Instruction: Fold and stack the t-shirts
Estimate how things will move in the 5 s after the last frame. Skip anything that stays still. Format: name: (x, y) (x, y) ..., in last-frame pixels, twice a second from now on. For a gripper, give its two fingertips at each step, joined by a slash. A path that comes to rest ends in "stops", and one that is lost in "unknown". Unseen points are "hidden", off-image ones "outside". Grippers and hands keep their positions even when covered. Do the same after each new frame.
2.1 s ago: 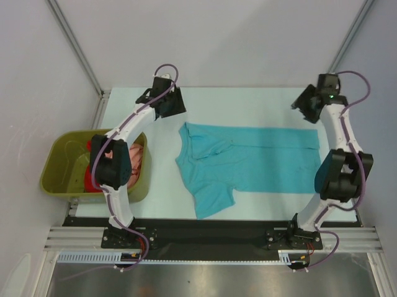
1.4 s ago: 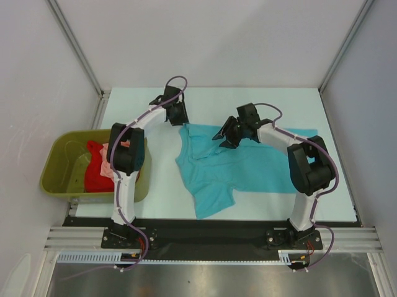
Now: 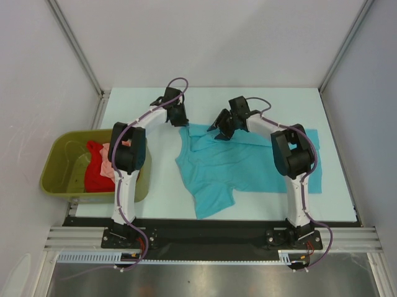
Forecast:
robot's right gripper: (209, 131)/(216, 137) (214, 137)/(218, 142) (212, 134)/(214, 137) (214, 137)/(215, 140) (214, 138)/(216, 142) (214, 138)/(215, 140) (216, 140)/(216, 140) (220, 139)/(220, 139) (224, 152)/(224, 152) (231, 157)/(231, 157) (238, 156)/(238, 156)

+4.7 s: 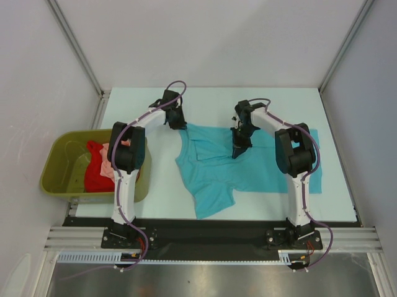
robot's left gripper: (185, 128)/(186, 128) (183, 128)/(185, 128) (180, 121)/(188, 119) (184, 127)/(191, 126) stops
robot's right gripper: (234, 158)/(234, 158) (241, 154)/(241, 154) (214, 146)/(224, 144) (199, 156)/(207, 155) (202, 160)/(207, 158) (208, 161)/(211, 160) (210, 159)/(210, 159) (210, 160)/(212, 159) (212, 160)/(212, 160) (212, 166)/(212, 166) (204, 168)/(209, 167)

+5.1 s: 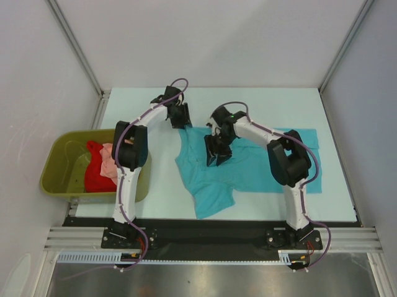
turquoise t-shirt: (243, 163) (243, 163) (243, 163) (243, 163) (243, 163) (243, 163) (243, 162) (242, 156) (241, 147) stops
robot's left gripper: (184, 128)/(191, 126) (181, 122)/(188, 120) (179, 125)/(191, 123) (182, 127)/(189, 126) (184, 128)/(187, 127) (184, 128)/(186, 127) (185, 127)/(185, 127) (184, 116)/(184, 116) (174, 110)/(186, 107) (185, 117)/(197, 116) (181, 172)/(189, 170)
robot's right gripper: (209, 164)/(217, 164) (279, 120)/(292, 128) (309, 125)/(322, 132) (314, 131)/(327, 137) (308, 132)/(318, 136) (310, 130)/(317, 135) (312, 132)/(312, 132) (311, 125)/(311, 125) (311, 112)/(320, 118) (315, 132)/(325, 142) (289, 153)/(299, 161)

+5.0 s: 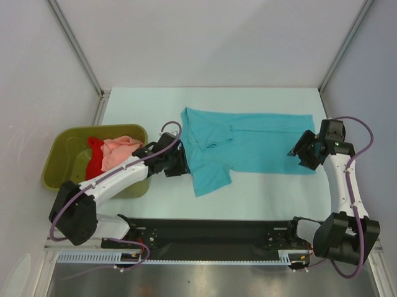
robot's left gripper: (181, 173)/(189, 172) (190, 174)/(199, 172) (189, 176)/(198, 174) (193, 174)/(199, 172) (194, 175)/(197, 174) (195, 174)/(195, 174) (193, 172)/(193, 172) stops
robot's right gripper: (289, 154)/(299, 162) (292, 159)/(302, 169) (295, 160)/(304, 170) (309, 173)/(314, 182) (312, 174)/(317, 183) (308, 171)/(312, 180) (303, 159)/(307, 164) (305, 148)/(310, 156) (310, 166)/(313, 178) (311, 150)/(311, 151) (308, 140)/(315, 149)

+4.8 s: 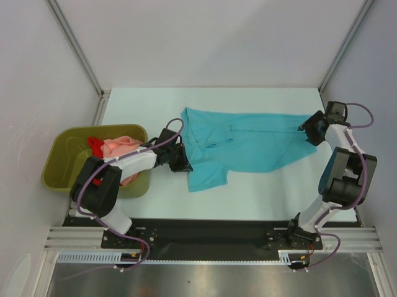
turquoise t-shirt: (241, 144) (241, 144) (241, 144) (241, 144) (241, 144) (241, 144) (242, 144) (246, 147) (249, 143) (248, 135) (248, 134)
robot's left gripper: (192, 170)/(192, 170) (192, 169)/(192, 169) (192, 169)/(192, 169) (192, 169)/(192, 169) (193, 169)/(193, 169) (192, 168)/(192, 168) (192, 165)/(192, 165) (192, 167)/(192, 167) (199, 147)/(199, 147) (196, 131)/(196, 131) (196, 122)/(196, 122)
robot's right gripper: (300, 130)/(307, 140) (299, 140)/(305, 148) (295, 140)/(298, 143) (295, 137)/(299, 140) (296, 138)/(298, 140) (300, 140)/(300, 140) (317, 150)/(317, 150) (327, 168)/(327, 168) (327, 162)/(327, 162) (328, 151)/(328, 151) (322, 142)/(322, 142)

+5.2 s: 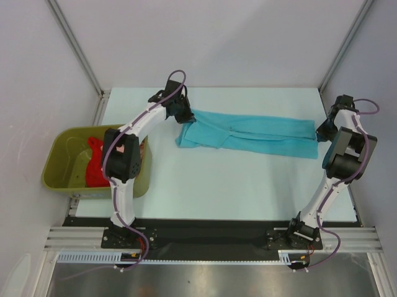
robot's left gripper: (195, 121)/(195, 121) (195, 122)/(195, 122) (197, 121)/(197, 121) (186, 119)/(197, 114) (179, 141)/(192, 137) (179, 143)/(192, 140) (175, 145)/(188, 141) (176, 147)/(187, 144) (181, 145)/(182, 145) (180, 145)/(183, 144) (174, 145)/(184, 142)
robot's right gripper: (320, 141)/(320, 141) (320, 138)/(320, 138) (318, 138)/(318, 138) (319, 136)/(329, 143) (309, 152)/(322, 163) (310, 157)/(319, 167) (312, 152)/(318, 162) (312, 151)/(318, 160) (315, 155)/(315, 155) (320, 161)/(321, 163) (289, 131)/(298, 137)

